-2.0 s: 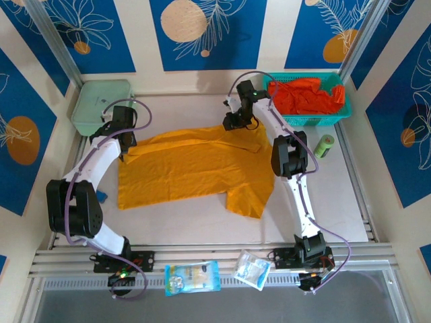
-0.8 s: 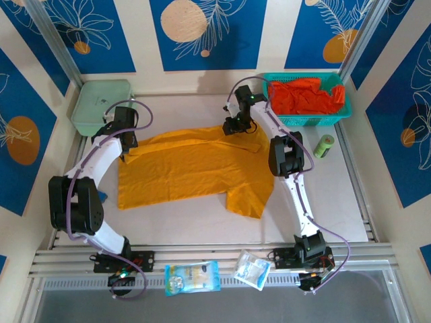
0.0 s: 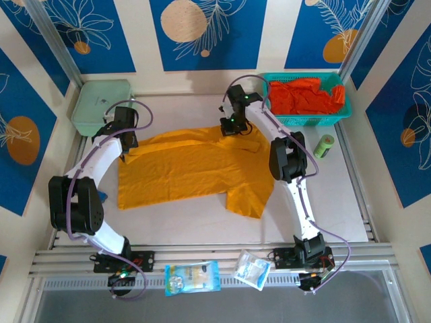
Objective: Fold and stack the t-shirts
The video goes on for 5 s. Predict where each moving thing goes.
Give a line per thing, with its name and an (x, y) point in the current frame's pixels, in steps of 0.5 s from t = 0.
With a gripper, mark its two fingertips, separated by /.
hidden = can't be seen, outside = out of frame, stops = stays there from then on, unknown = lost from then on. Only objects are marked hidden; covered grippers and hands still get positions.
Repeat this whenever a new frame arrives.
robot's left gripper: (100, 145)/(125, 141) (101, 146)/(125, 142) (102, 147)/(126, 142) (100, 160)/(122, 151) (114, 210)/(123, 201) (118, 213)/(125, 205) (119, 209)/(124, 204) (121, 206)/(122, 206) (122, 205)/(122, 205) (129, 192)/(129, 191) (128, 185)/(128, 185)
robot's right gripper: (225, 136)/(225, 136) (227, 149)/(227, 149) (223, 149)/(226, 149) (234, 151)/(238, 151) (241, 155)/(247, 155) (240, 157)/(246, 157) (238, 159)/(245, 159) (252, 135)/(260, 132) (248, 185)/(251, 173) (260, 226)/(258, 214) (258, 222)/(257, 216)

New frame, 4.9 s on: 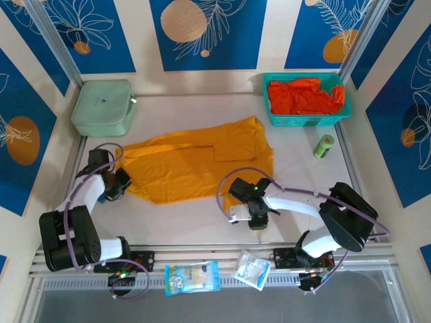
robot's left gripper: (128, 186)/(129, 186) (127, 185)/(128, 185) (124, 191)/(124, 191) (122, 194)/(122, 194) (121, 183)/(121, 183) (119, 174)/(119, 174) (118, 180)/(124, 175) (112, 182)/(127, 168) (106, 176)/(124, 159) (104, 171)/(123, 154) (104, 172)/(123, 155)
robot's right gripper: (258, 223)/(257, 215) (259, 212)/(259, 212) (266, 218)/(266, 218) (260, 200)/(260, 199) (252, 161)/(252, 161) (247, 142)/(247, 142) (244, 140)/(244, 139) (238, 135)/(238, 133) (240, 133)/(247, 127) (236, 165)/(245, 167) (232, 161)/(241, 164)

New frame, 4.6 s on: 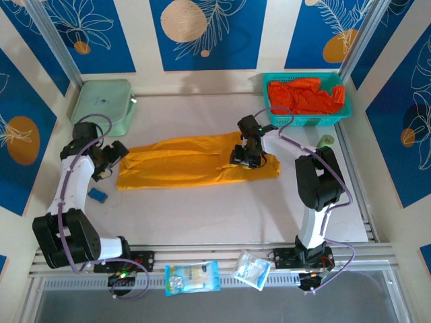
orange t-shirt: (201, 161) (201, 161) (201, 161) (201, 161) (201, 161) (200, 161) (197, 161) (189, 154) (181, 147) stops
robot's left gripper: (104, 171)/(123, 154) (104, 172)/(123, 155) (104, 172)/(123, 155) (104, 172)/(123, 156) (123, 153)/(141, 143) (146, 149)/(149, 147) (142, 164)/(146, 163) (141, 180)/(146, 179) (128, 153)/(134, 151) (129, 162)/(130, 162) (136, 176)/(137, 176)
robot's right gripper: (235, 164)/(244, 166) (233, 162)/(241, 164) (229, 154)/(231, 155) (214, 145)/(220, 147) (218, 140)/(224, 143) (253, 164)/(253, 164) (250, 162)/(250, 162) (237, 134)/(237, 134) (239, 136)/(239, 136) (222, 145)/(222, 145) (213, 142)/(213, 142)

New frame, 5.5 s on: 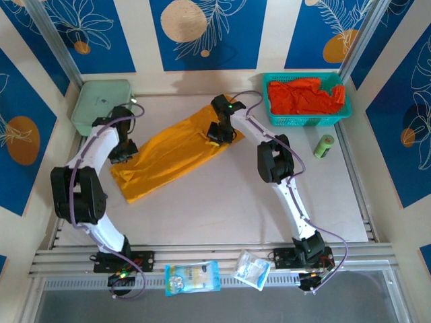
orange t-shirt: (181, 147) (181, 148) (186, 150) (198, 155) (204, 158) (204, 158) (204, 159) (205, 162) stops
robot's left gripper: (123, 161)/(125, 160) (130, 178)/(130, 178) (151, 194)/(153, 193) (183, 210)/(192, 208) (182, 207)/(194, 206) (165, 199)/(176, 197) (173, 205)/(181, 204) (181, 213)/(188, 212) (172, 223)/(182, 222) (166, 179)/(191, 181) (170, 132)/(188, 157)
robot's right gripper: (214, 144)/(214, 144) (218, 145)/(218, 145) (217, 134)/(217, 134) (222, 130)/(222, 130) (225, 133)/(225, 133) (225, 163)/(226, 163) (217, 177)/(217, 177) (225, 177)/(225, 177) (227, 181)/(227, 181) (225, 145)/(233, 144) (243, 177)/(249, 160)

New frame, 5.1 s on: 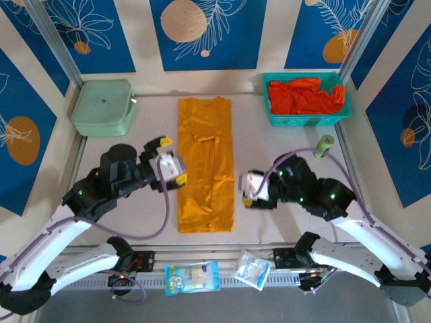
robot's left gripper: (174, 143)/(185, 171) (187, 200)/(176, 227) (184, 214)/(172, 238) (182, 217)/(170, 240) (185, 222)/(176, 238) (186, 226)/(179, 236) (185, 227)/(179, 235) (185, 229)/(185, 229) (183, 218)/(183, 218) (179, 224)/(179, 224) (178, 183)/(178, 183)
robot's right gripper: (244, 196)/(246, 179) (249, 236)/(240, 223) (238, 236)/(231, 226) (235, 233)/(228, 224) (233, 231)/(229, 224) (231, 229)/(228, 224) (231, 229)/(227, 224) (231, 229)/(229, 225) (232, 227)/(232, 227) (238, 237)/(238, 237) (232, 191)/(232, 191)

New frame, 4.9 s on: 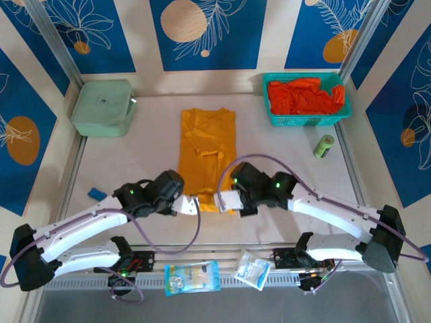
robot's left gripper: (179, 194)/(179, 194) (182, 158)/(182, 158) (186, 153)/(186, 154) (188, 140)/(190, 155) (176, 115)/(184, 132) (177, 135)/(181, 160) (184, 172)/(177, 192) (183, 180)/(177, 197) (180, 187)/(174, 199) (178, 193)/(173, 202) (178, 195)/(175, 201)
robot's right gripper: (233, 203)/(233, 203) (233, 156)/(233, 156) (229, 153)/(229, 153) (230, 150)/(234, 144) (234, 137)/(238, 127) (233, 179)/(230, 166) (237, 201)/(231, 191) (236, 199)/(231, 191) (235, 199)/(231, 192) stops

